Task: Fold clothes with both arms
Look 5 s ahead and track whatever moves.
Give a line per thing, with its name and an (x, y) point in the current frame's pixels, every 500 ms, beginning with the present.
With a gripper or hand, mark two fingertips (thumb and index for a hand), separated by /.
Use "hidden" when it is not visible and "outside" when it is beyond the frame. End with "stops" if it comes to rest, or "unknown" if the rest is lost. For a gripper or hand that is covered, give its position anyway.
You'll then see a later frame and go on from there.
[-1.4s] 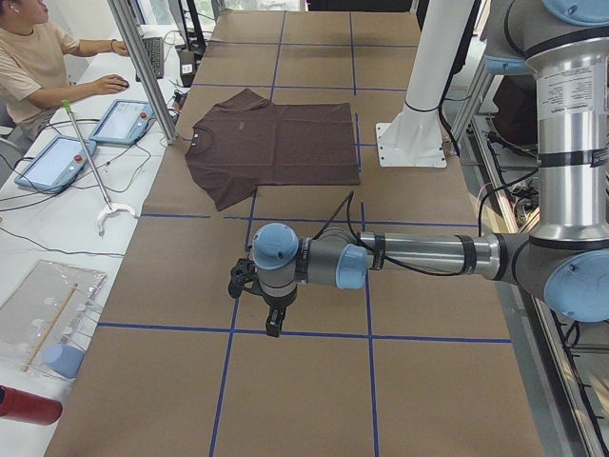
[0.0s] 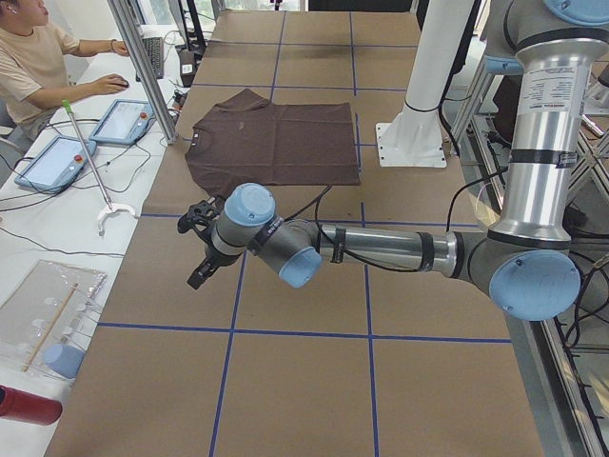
hand on the right: (127, 53)/(133, 49) (126, 52)/(133, 48) (126, 51)/(133, 47) (126, 50)/(133, 47) (126, 50)/(133, 47) (126, 50)/(133, 47) (126, 50)/(133, 47) (126, 50)/(133, 47) (126, 50)/(133, 47) (103, 43)/(108, 36) (74, 32)/(74, 23)
robot's right gripper: (277, 12)/(273, 5) (254, 34)/(254, 27) (243, 74)/(245, 67) (245, 88)/(247, 82) (247, 92)/(249, 86) (246, 93)/(248, 88) (247, 93)/(248, 90) (245, 92)/(245, 92) (241, 99)/(241, 99) (242, 115)/(243, 115) (241, 118)/(241, 118)

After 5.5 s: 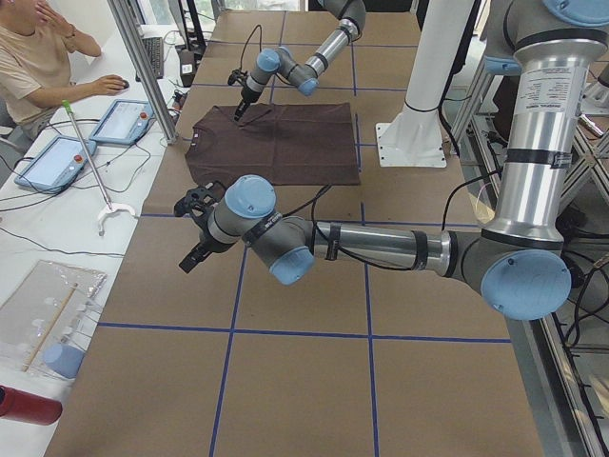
hand on the right: (42, 21)/(37, 8) (44, 20)/(39, 8) (46, 20)/(41, 8) (47, 19)/(44, 8) (48, 19)/(42, 7) (48, 19)/(42, 7) (48, 20)/(42, 8) (48, 20)/(43, 8) (50, 38)/(46, 31) (53, 57)/(49, 56) (56, 77)/(53, 82)
robot's left gripper: (187, 265)/(213, 243) (189, 240)/(214, 220) (201, 217)/(217, 196) (205, 208)/(211, 192) (210, 210)/(214, 198) (216, 209)/(219, 199) (218, 213)/(221, 203) (220, 213)/(222, 204) (222, 208)/(222, 207) (223, 202)/(223, 202) (226, 177)/(226, 177)
robot's right gripper: (237, 121)/(240, 117) (231, 109)/(238, 100) (234, 73)/(237, 64) (241, 53)/(241, 45) stops

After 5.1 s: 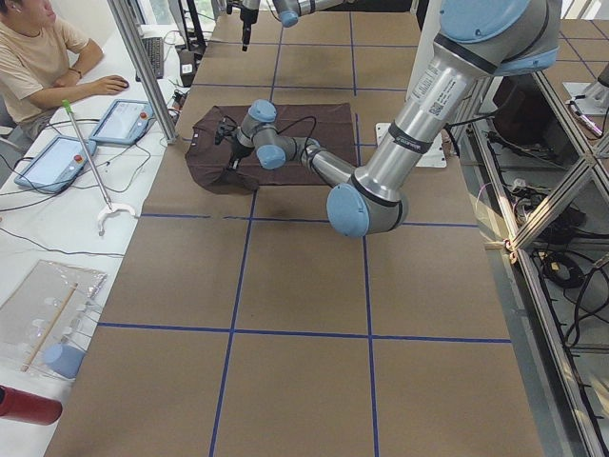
hand on the left: (117, 81)/(128, 84) (117, 81)/(128, 84) (117, 80)/(128, 83) (116, 79)/(127, 82) (115, 78)/(125, 81) (113, 77)/(122, 79) (79, 85)/(87, 89) (42, 94)/(49, 100) (25, 96)/(31, 102) (25, 106)/(31, 112) (14, 127)/(19, 133)
hand on the right: (57, 82)/(53, 88) (57, 82)/(53, 88) (57, 82)/(53, 88) (57, 82)/(53, 88) (58, 82)/(55, 88) (61, 83)/(59, 88) (62, 78)/(62, 84) (62, 72)/(65, 78) (60, 61)/(63, 68) (67, 67)/(73, 73) (67, 73)/(71, 78)
robot's left gripper: (229, 170)/(229, 170) (238, 153)/(238, 153) (236, 157)/(238, 150) (251, 153)/(258, 136) (295, 160)/(299, 141) (334, 177)/(334, 159) (347, 184)/(346, 171) (352, 186)/(351, 174) (355, 185)/(355, 177) (356, 181)/(356, 180) (354, 177)/(354, 176)
robot's right gripper: (245, 52)/(245, 43) (245, 52)/(244, 43) (245, 53)/(245, 44) (262, 67)/(264, 60) (311, 84)/(313, 77) (329, 89)/(331, 82) stops

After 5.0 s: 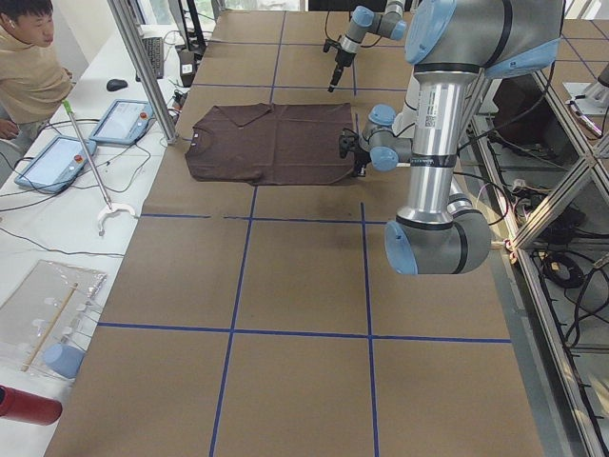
dark brown t-shirt: (272, 145) (271, 145) (271, 145) (271, 145) (271, 145) (274, 143) (282, 139) (286, 137) (279, 141) (273, 142) (268, 142)
hand on the left: (14, 127)/(19, 133) (14, 128)/(19, 135) (14, 128)/(18, 134) (13, 126)/(17, 132) (12, 125)/(16, 130) (16, 126)/(18, 132) (25, 132)/(25, 139) (34, 135)/(32, 143) (40, 128)/(42, 134) (42, 126)/(46, 130) (38, 112)/(41, 115)
hand on the right: (67, 73)/(71, 78) (66, 73)/(73, 75) (65, 73)/(74, 75) (64, 74)/(72, 76) (63, 75)/(71, 77) (65, 75)/(72, 78) (70, 76)/(77, 77) (74, 77)/(81, 77) (74, 79)/(82, 78) (74, 82)/(81, 81) (73, 84)/(80, 83)
robot's left gripper: (354, 177)/(354, 177) (351, 173)/(351, 172) (350, 173)/(350, 172) (348, 172)/(348, 172) (347, 171)/(347, 171) (347, 171)/(347, 170) (353, 153)/(353, 153) (367, 121)/(367, 121) (322, 117)/(322, 117) (274, 129)/(274, 129) (244, 150)/(244, 149)
robot's right gripper: (330, 92)/(332, 85) (337, 102)/(339, 96) (343, 105)/(344, 99) (346, 106)/(347, 100) (347, 107)/(348, 102) (347, 105)/(347, 105) (350, 93)/(350, 92) (360, 65)/(360, 65) (335, 63)/(335, 63) (294, 59)/(294, 59) (262, 78)/(262, 78)

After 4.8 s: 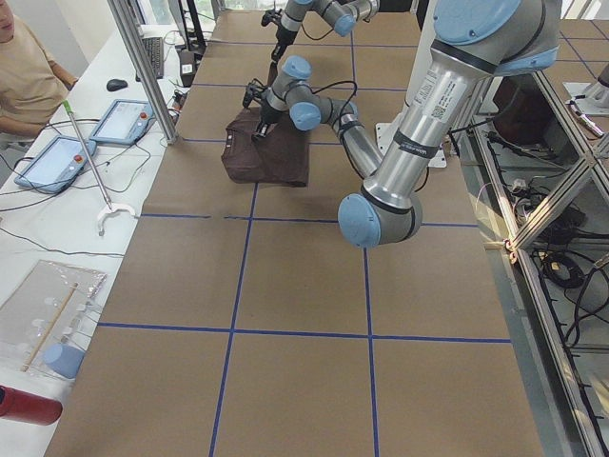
dark brown t-shirt: (268, 141) (267, 144) (267, 147) (266, 148) (266, 148) (266, 148) (266, 148) (264, 149) (251, 154) (239, 159) (229, 164)
hand on the left: (41, 127)/(45, 131) (32, 82)/(32, 83) (23, 38)/(20, 34) (38, 45)/(38, 43) (61, 72)/(69, 74) (74, 84)/(84, 89) (72, 77)/(80, 82) (71, 72)/(76, 78) (70, 77)/(76, 82) (68, 81)/(75, 86) (66, 82)/(74, 86)
hand on the right: (73, 84)/(80, 83) (73, 83)/(80, 83) (73, 83)/(79, 84) (74, 84)/(80, 86) (74, 85)/(82, 89) (74, 82)/(82, 87) (74, 72)/(82, 78) (73, 66)/(81, 72) (71, 73)/(79, 77) (69, 78)/(77, 81) (68, 78)/(76, 81)
robot's left gripper: (252, 142)/(252, 142) (234, 162)/(234, 162) (230, 175)/(230, 175) (238, 172)/(242, 163) (279, 184)/(283, 165) (295, 188)/(296, 176) (297, 186)/(298, 180) (294, 184)/(294, 184) (250, 196)/(251, 195) (201, 194)/(201, 193) (191, 199)/(196, 192)
robot's right gripper: (271, 70)/(271, 70) (250, 93)/(250, 93) (249, 99)/(249, 99) (247, 101)/(252, 93) (248, 99)/(254, 89) (248, 99)/(255, 89) (248, 99)/(255, 89) (248, 99)/(255, 89) (248, 99)/(255, 89) (248, 98)/(254, 88) (252, 104)/(258, 94)

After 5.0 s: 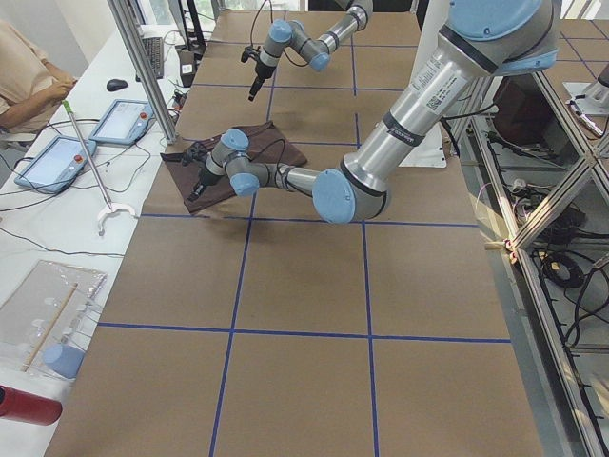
dark brown t-shirt: (229, 164) (229, 164) (229, 164) (229, 164) (230, 162) (231, 160) (251, 155) (274, 149) (286, 145) (291, 142) (294, 140)
hand on the left: (67, 82)/(74, 86) (61, 84)/(68, 87) (59, 82)/(66, 84) (60, 80)/(67, 83) (60, 81)/(68, 84) (61, 84)/(68, 87) (58, 89)/(65, 94) (54, 95)/(61, 100) outside outside outside
hand on the right: (69, 78)/(76, 81) (62, 77)/(69, 82) (59, 76)/(66, 81) (60, 76)/(67, 80) (61, 76)/(69, 81) (62, 78)/(70, 83) (57, 83)/(66, 88) (52, 89)/(60, 95) (40, 82)/(47, 85) (23, 68)/(30, 66) (20, 46)/(27, 42)
robot's left gripper: (191, 199)/(196, 192) (196, 196)/(208, 180) (197, 196)/(208, 179) (197, 197)/(209, 180) (198, 199)/(209, 182) (198, 200)/(209, 183) (198, 199)/(209, 182) (198, 197)/(209, 180) (199, 193)/(210, 176) stops
robot's right gripper: (252, 103)/(258, 93) (249, 119)/(255, 110) (249, 128)/(253, 121) (249, 132)/(251, 125) (249, 132)/(251, 126) (248, 128)/(249, 128) (271, 127)/(271, 127) (308, 124)/(308, 124) (321, 115)/(321, 114) (322, 111)/(321, 105) (334, 116)/(331, 104)

